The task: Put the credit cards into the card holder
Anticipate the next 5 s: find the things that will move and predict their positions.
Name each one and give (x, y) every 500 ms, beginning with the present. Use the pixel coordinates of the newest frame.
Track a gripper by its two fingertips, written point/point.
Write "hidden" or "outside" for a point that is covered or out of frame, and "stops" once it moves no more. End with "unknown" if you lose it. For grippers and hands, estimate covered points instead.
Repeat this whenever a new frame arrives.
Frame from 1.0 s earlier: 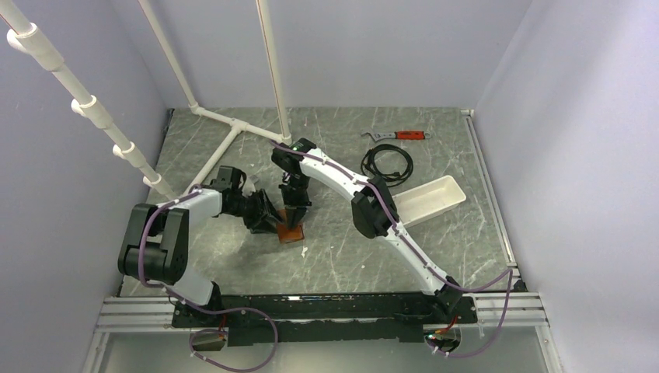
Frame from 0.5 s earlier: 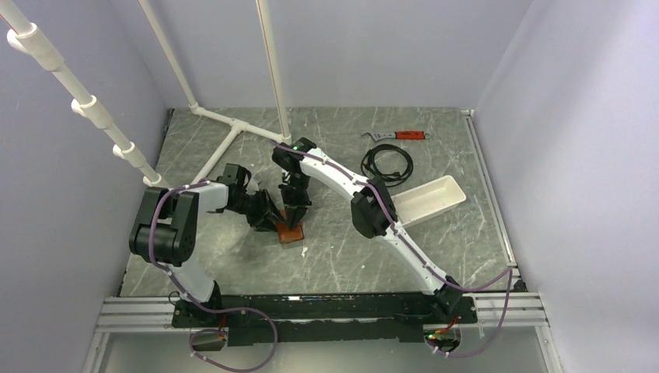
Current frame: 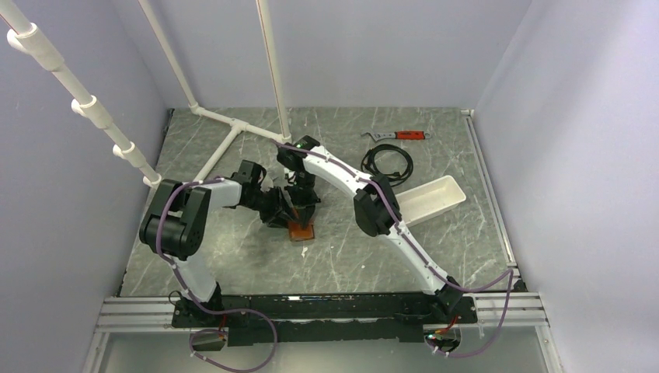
brown leather card holder: (301, 224) (303, 215) (306, 206) (307, 206) (309, 208) (308, 210) (308, 210) (307, 210) (302, 208) hidden hidden
robot's left gripper: (294, 227)/(299, 223) (298, 230)/(302, 226) (288, 232)/(294, 228) (291, 216)/(296, 211) (291, 216)/(296, 211) (290, 217)/(296, 211) (290, 218)/(297, 211) (285, 212)/(292, 206) (279, 204)/(288, 199) (273, 205)/(284, 201) (245, 173)/(263, 172)
robot's right gripper: (305, 232)/(305, 232) (312, 228)/(314, 228) (304, 186)/(310, 185) (303, 187)/(303, 187) (303, 200)/(303, 200) (300, 202)/(300, 202) (299, 201)/(299, 201) (300, 204)/(303, 205) (312, 210)/(331, 211) (270, 199)/(276, 200) (277, 174)/(302, 166)

